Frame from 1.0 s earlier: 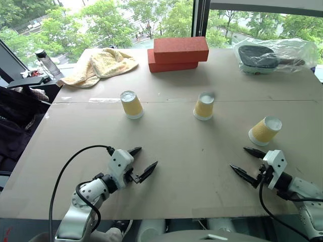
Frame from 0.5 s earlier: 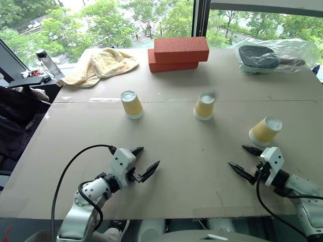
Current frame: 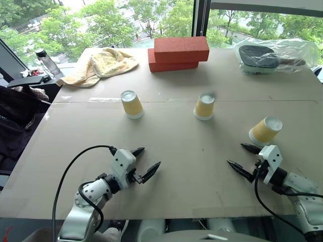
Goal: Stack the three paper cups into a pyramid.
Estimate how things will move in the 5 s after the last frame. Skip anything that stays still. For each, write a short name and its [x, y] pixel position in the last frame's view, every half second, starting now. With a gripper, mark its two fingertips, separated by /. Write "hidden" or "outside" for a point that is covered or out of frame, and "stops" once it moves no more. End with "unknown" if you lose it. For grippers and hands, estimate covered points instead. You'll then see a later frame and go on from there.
yellow paper cup: [204, 106] [204, 106] [202, 104] [202, 120] [204, 142] [204, 142] [204, 142] [204, 142] [204, 142] [201, 142] [201, 142]
yellow paper cup: [265, 131] [265, 131] [265, 131] [265, 131] [265, 131] [265, 131] [265, 131] [261, 132] [240, 140] [226, 145] [229, 145]
left gripper: [145, 148]/[161, 161] [139, 123]/[151, 141] [134, 112]/[146, 130] [134, 115]/[146, 134] [136, 117]/[147, 138] [146, 117]/[154, 139] [164, 112]/[169, 137] [164, 109]/[170, 132] [163, 111]/[170, 134] [162, 113]/[169, 136] [155, 112]/[165, 132]
right gripper: [227, 160]/[240, 144] [203, 107]/[221, 98] [194, 101]/[208, 92] [195, 119]/[207, 109] [193, 145]/[204, 126] [221, 141]/[236, 123] [259, 124]/[283, 115] [254, 126]/[276, 119] [235, 137]/[251, 127] [221, 144]/[234, 131] [226, 143]/[241, 125]

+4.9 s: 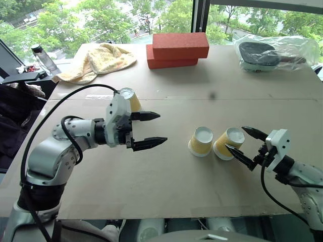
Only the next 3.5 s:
yellow paper cup: [131, 103] [131, 103] [134, 101] [135, 101] [148, 97] [199, 91] [231, 124] [229, 130]
left gripper: [160, 116]/[168, 138] [135, 97]/[153, 109] [120, 95]/[142, 101] [122, 93]/[144, 97] [138, 89]/[157, 92] [200, 82]/[212, 91] [235, 108]/[244, 130] [236, 115]/[242, 137]
right gripper: [225, 144]/[241, 127] [228, 138]/[242, 115] [226, 138]/[237, 112] [224, 136]/[236, 111] [229, 137]/[241, 112] [253, 139]/[266, 117] [257, 152]/[271, 131] [256, 154]/[271, 131]

